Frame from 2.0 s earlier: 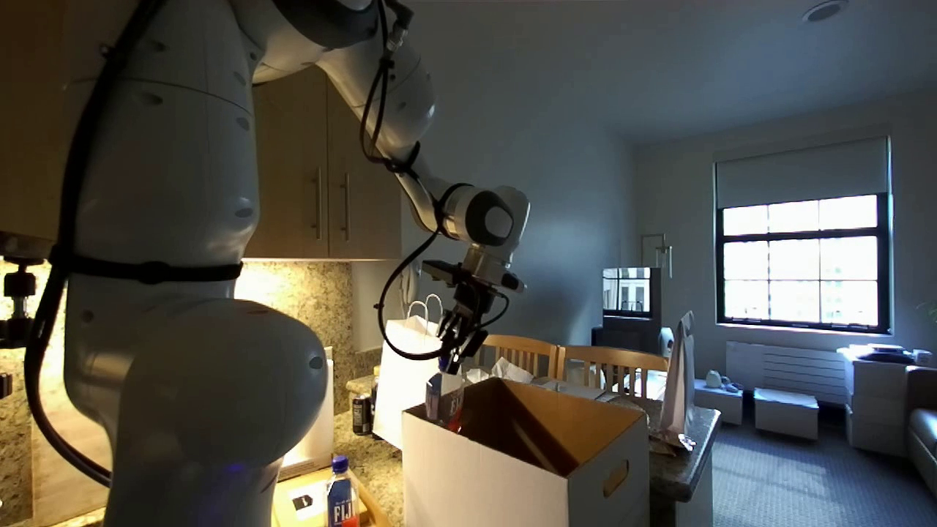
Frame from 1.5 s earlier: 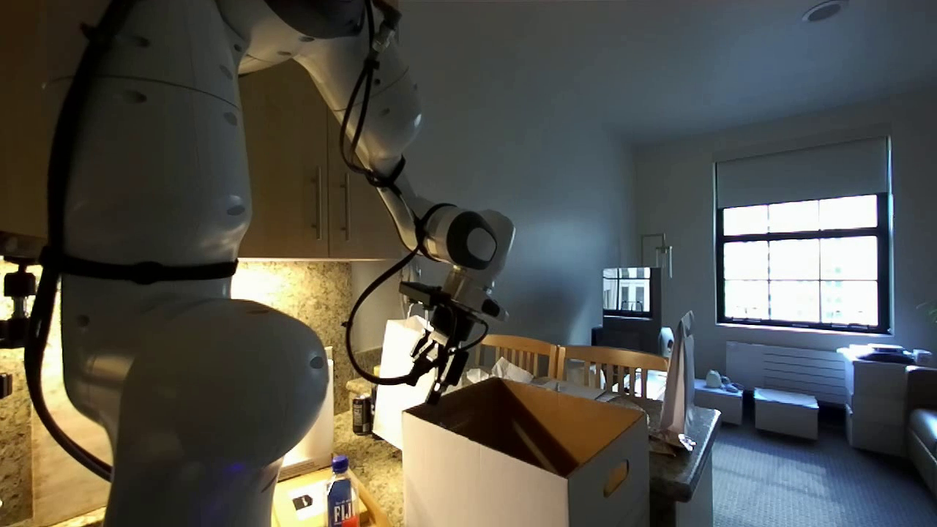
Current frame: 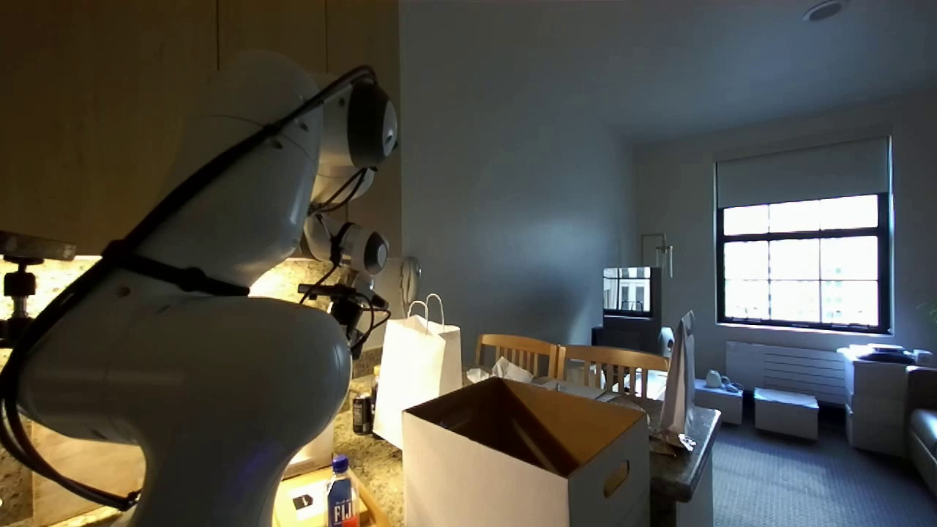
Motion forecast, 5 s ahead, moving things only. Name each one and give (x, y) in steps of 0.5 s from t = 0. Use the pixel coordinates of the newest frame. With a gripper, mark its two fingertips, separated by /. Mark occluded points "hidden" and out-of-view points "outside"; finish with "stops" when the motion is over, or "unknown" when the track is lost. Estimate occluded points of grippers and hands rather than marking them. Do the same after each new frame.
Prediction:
gripper: (335, 378)/(306, 372) (314, 408)/(295, 397) (307, 415)/(296, 401) (309, 409)/(303, 394) (299, 417)/(305, 399) (302, 420)/(315, 400) (300, 426)/(320, 410) (305, 431)/(332, 422) (312, 432)/(339, 424) (339, 445)/(366, 438) (336, 454)/(363, 447)

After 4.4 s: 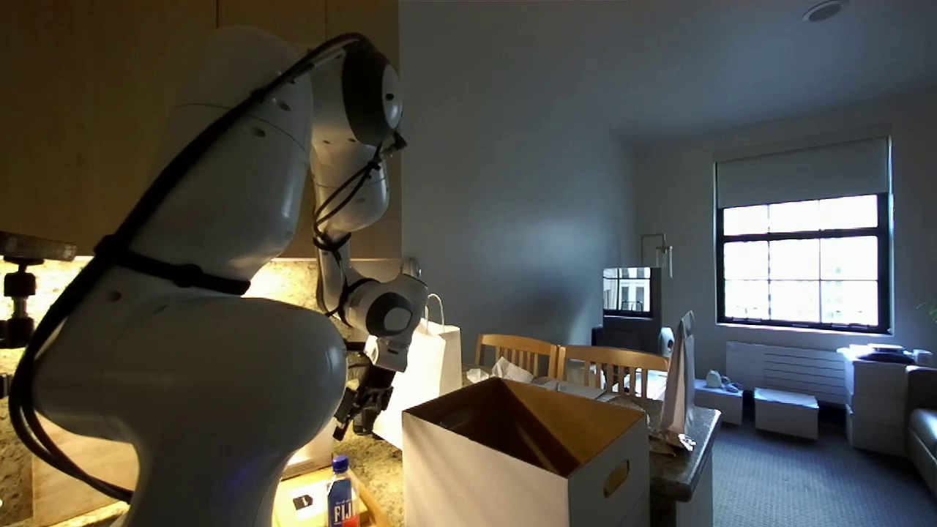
gripper: (338, 439)/(365, 431) (335, 455)/(362, 449) (336, 454)/(365, 448) (336, 457)/(368, 453) (328, 457)/(361, 453) (329, 453)/(363, 448) (329, 457)/(363, 453) (327, 465)/(361, 461) (329, 471)/(348, 469) (333, 467)/(346, 466) (334, 465)/(347, 464)

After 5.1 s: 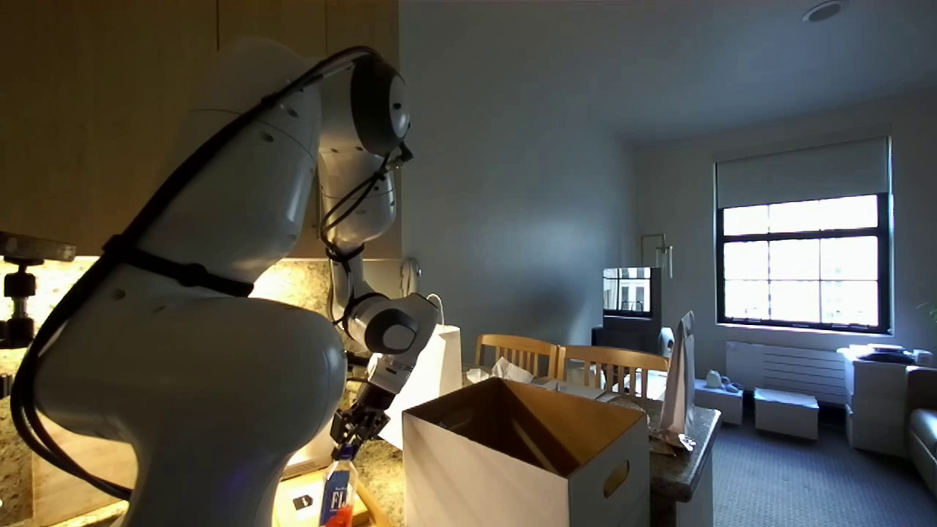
Fiji water bottle: (338, 495) (338, 463) (332, 412) (373, 351) (441, 336) (497, 367) (548, 416) (574, 451) (579, 470) (577, 477) hidden
gripper: (334, 459)/(347, 458) (328, 429)/(342, 427) (321, 379)/(333, 379) (367, 311)/(379, 311) (430, 295)/(443, 295) (489, 323)/(502, 323) (543, 375)/(556, 376) (573, 412)/(585, 413) (570, 432)/(582, 431) (568, 436)/(590, 434) (562, 412)/(596, 409)

